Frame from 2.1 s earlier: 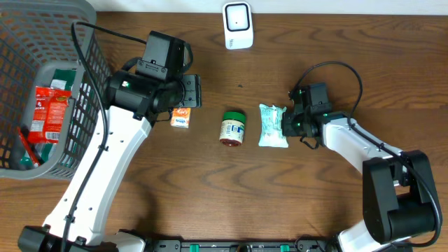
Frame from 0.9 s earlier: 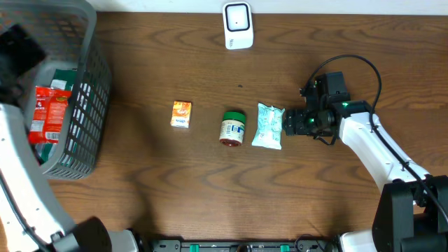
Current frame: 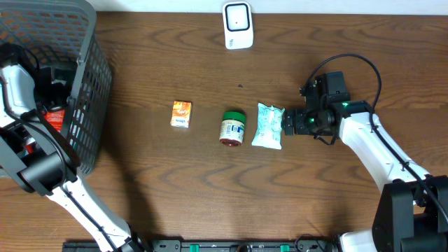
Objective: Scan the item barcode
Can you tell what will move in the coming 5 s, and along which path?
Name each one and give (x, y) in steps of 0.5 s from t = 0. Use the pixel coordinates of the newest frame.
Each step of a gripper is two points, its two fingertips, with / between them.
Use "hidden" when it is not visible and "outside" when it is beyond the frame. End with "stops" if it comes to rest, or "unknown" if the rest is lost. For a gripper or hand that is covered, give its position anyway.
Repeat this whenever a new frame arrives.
red snack bag: (49, 115) (48, 116) (15, 83) (104, 89) (188, 90) (264, 99) (308, 115) (309, 113) (309, 113) (311, 115) (309, 117)
robot's left gripper: (44, 115)/(76, 107) (51, 107)/(54, 106) outside/(3, 63) (95, 57)/(99, 56) (184, 89)/(187, 88) (285, 73)/(288, 73) (298, 100)/(323, 101) (258, 67)/(273, 67) (172, 75)/(193, 74) (162, 77)/(183, 76) (161, 77)/(183, 77)
robot's right gripper: (282, 124)/(310, 125) (282, 124)/(310, 125) (283, 114)/(309, 116) (310, 104)/(338, 111) (312, 104)/(340, 111) (353, 102)/(380, 117) (357, 102)/(383, 117) (354, 103)/(357, 105) (326, 100)/(326, 100) (309, 116)/(309, 116) (317, 93)/(317, 93)

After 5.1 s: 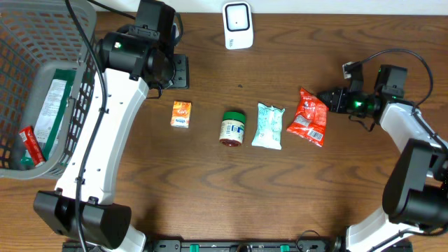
thin red stick sachet: (31, 146) (31, 146) (31, 146) (31, 146) (31, 146) (31, 146) hidden hidden (44, 50) (191, 99) (207, 109)
robot's left gripper: (161, 77)/(183, 77) (162, 74)/(184, 74) (18, 56)/(63, 40) (2, 135)/(29, 112) (21, 161)/(43, 140) (35, 161)/(50, 148) (48, 147)/(49, 147) outside (57, 78)/(59, 78) (197, 108)/(198, 108) (208, 115)/(209, 115)
robot's right gripper: (318, 95)/(318, 95) (311, 101)/(313, 101) (314, 95)/(332, 98) (301, 99)/(325, 100) (302, 99)/(326, 100) (302, 99)/(326, 100) (302, 99)/(326, 100) (302, 99)/(326, 100) (302, 99)/(326, 100) (304, 100)/(329, 100) (305, 101)/(329, 102)

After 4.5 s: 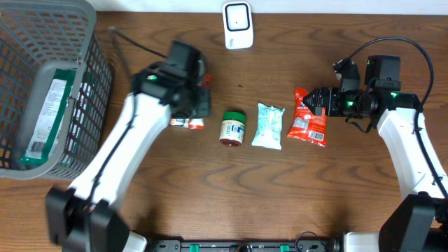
thin red stick sachet: (202, 102) (207, 109) (209, 115) (209, 115) (212, 116) (218, 116) (223, 117) stops
small orange tissue pack: (181, 114) (181, 114) (181, 114) (181, 114) (188, 114) (199, 115) (209, 115) stops
robot's left gripper: (200, 108)/(201, 108) (207, 116)/(209, 116) (200, 116)/(217, 116) (161, 92)/(163, 92) (171, 113)/(173, 113) (194, 118)/(196, 118) (79, 39)/(118, 32) outside/(22, 74) (50, 110)/(80, 102) (64, 116)/(80, 112) (62, 115)/(85, 107)

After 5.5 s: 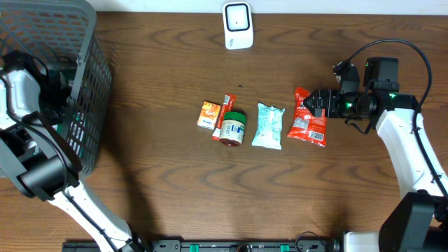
green and white flat package: (50, 118) (50, 118) (50, 118) (52, 117) (33, 89) (44, 58) (139, 80) (175, 108) (181, 119) (178, 121) (174, 121)
robot's left gripper: (64, 121)/(89, 111) (64, 120)/(85, 112) (61, 118)/(87, 106) (65, 119)/(92, 110) (70, 114)/(71, 113) outside (125, 88)/(127, 88) (175, 103)/(177, 103) (180, 119)/(190, 118) (170, 100)/(195, 97) (144, 96)/(172, 88)
robot's right gripper: (305, 101)/(330, 102) (305, 101)/(330, 102) (305, 101)/(330, 102) (305, 101)/(330, 102) (305, 101)/(330, 102) (305, 101)/(329, 102) (305, 102)/(329, 103) (304, 107)/(328, 109) (304, 108)/(328, 109) (304, 110)/(327, 111) (312, 115)/(339, 119)

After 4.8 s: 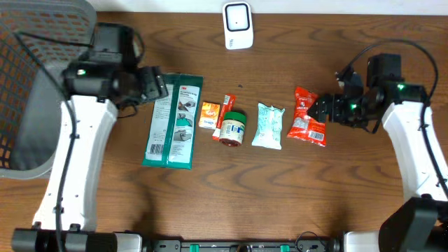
red snack bag: (309, 118) (309, 118) (309, 118) (309, 118) (309, 122) (305, 91) (282, 81) (262, 82) (261, 90) (263, 103) (265, 111)
robot's left gripper: (134, 96)/(163, 87) (155, 95)/(183, 88) (167, 96)/(196, 92) (179, 99)/(207, 97) (180, 98)/(208, 96) (192, 90)/(218, 88) (248, 85)/(266, 91) (254, 84)/(260, 86) (249, 90)/(251, 90) (257, 113)/(259, 113) (261, 117)/(262, 117)
robot's right gripper: (308, 113)/(334, 117) (315, 111)/(346, 116) (327, 97)/(343, 102) (312, 106)/(327, 111) (309, 112)/(310, 112) (320, 71)/(322, 71) (269, 70)/(270, 70) (255, 65)/(256, 65) (272, 72)/(276, 74) (276, 88)/(277, 86) (271, 106)/(271, 103)

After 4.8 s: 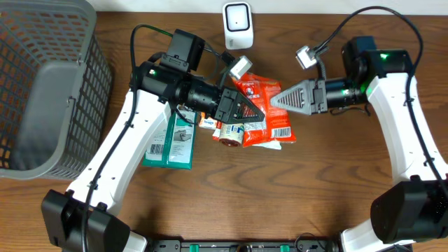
red snack bag: (265, 111) (265, 113) (273, 118) (271, 116) (268, 114) (264, 104) (246, 65) (206, 35) hidden (211, 11) hidden
robot's left gripper: (261, 116)/(262, 117) (260, 120)/(262, 121) (268, 126)/(269, 127) (265, 126)/(267, 127) (262, 125)/(264, 126) (233, 107)/(250, 113) (154, 84)/(182, 83) (136, 84)/(166, 81) stops
robot's right gripper: (272, 102)/(271, 102) (271, 107)/(271, 99) (275, 97)/(272, 92) (278, 95)/(277, 93) (273, 104)/(273, 103) (272, 99)/(272, 99) (243, 56)/(243, 56) (199, 26)/(199, 26) outside (214, 15)/(214, 15) outside

